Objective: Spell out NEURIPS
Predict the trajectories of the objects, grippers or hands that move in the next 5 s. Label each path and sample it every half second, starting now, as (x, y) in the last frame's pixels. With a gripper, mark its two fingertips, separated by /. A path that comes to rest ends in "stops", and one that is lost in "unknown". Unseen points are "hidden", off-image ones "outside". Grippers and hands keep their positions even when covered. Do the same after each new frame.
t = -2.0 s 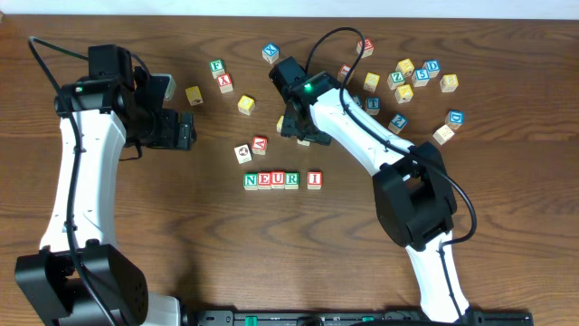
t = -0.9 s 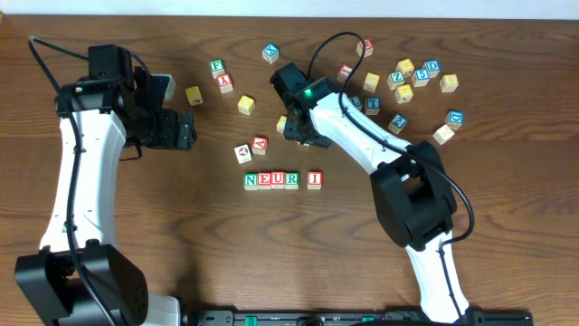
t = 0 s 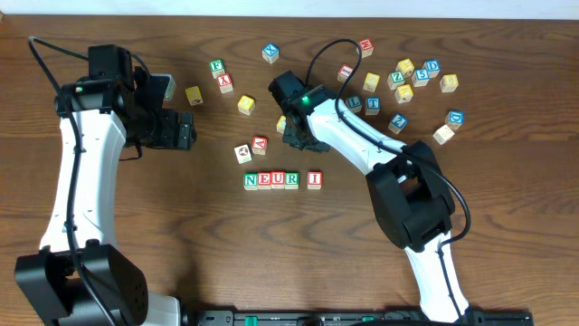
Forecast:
right gripper: (298, 141)/(314, 145) (298, 140)/(314, 144) (299, 139)/(316, 142) (303, 139)/(319, 143) (311, 133)/(328, 136) (323, 135)/(340, 138) (335, 158)/(351, 160) (338, 181)/(355, 183) (335, 186)/(352, 189) (329, 187)/(346, 190) (326, 187)/(342, 189)

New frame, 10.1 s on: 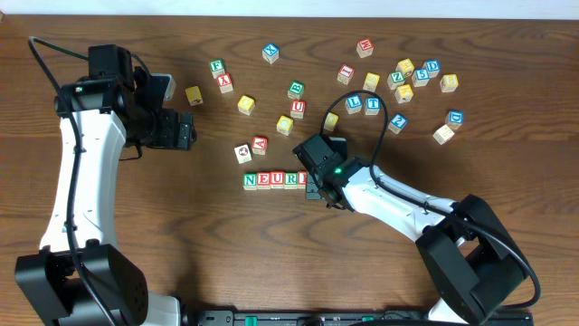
right gripper: (321, 190)/(337, 191) (321, 190)/(337, 191) (322, 183)/(339, 184) (324, 176)/(340, 176) (325, 168)/(341, 168) (323, 163)/(339, 163) (321, 158)/(338, 158) (320, 160)/(336, 161) (328, 164)/(344, 166) (338, 164)/(354, 166) (346, 164)/(363, 167)

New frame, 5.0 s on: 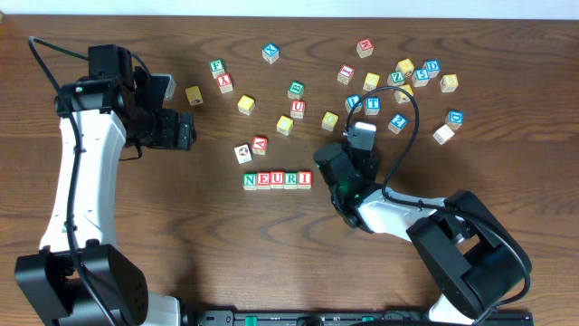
right gripper: (346, 164)/(363, 167) (346, 163)/(362, 166) (345, 163)/(363, 166) (344, 163)/(364, 166) (345, 163)/(368, 166) (349, 163)/(384, 167) (353, 184)/(385, 188) (344, 145)/(375, 150) (338, 156)/(369, 161) stops

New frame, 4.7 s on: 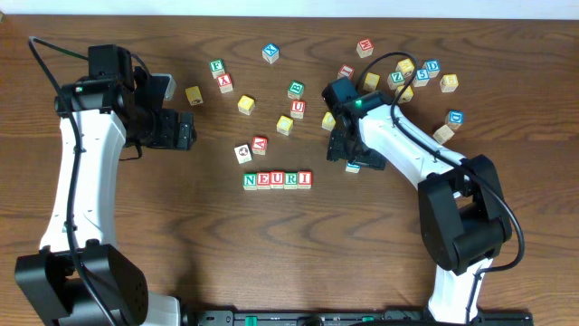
blue letter P block: (354, 163) (353, 164) (352, 164) (351, 165) (346, 168) (334, 171) stops
right gripper: (340, 158)/(370, 164) (341, 160)/(366, 165) (341, 162)/(363, 166) (342, 164)/(359, 168) (337, 167)/(354, 170) (326, 171)/(342, 174) stops

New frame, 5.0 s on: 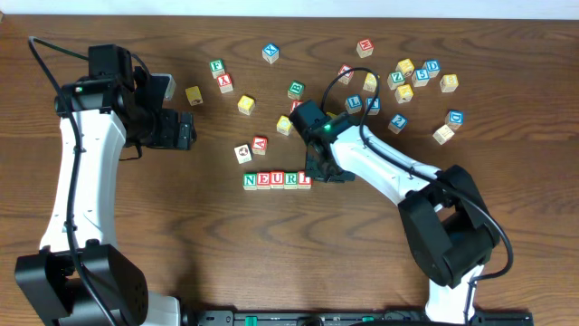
right gripper: (322, 174)/(338, 176) (322, 173)/(338, 175) (313, 181)/(329, 183) (313, 181)/(329, 183) (313, 181)/(329, 183) (315, 183)/(331, 185) (316, 184)/(333, 186) (318, 179)/(337, 182) (342, 166)/(357, 168) (343, 186)/(356, 187) (322, 187)/(334, 190)

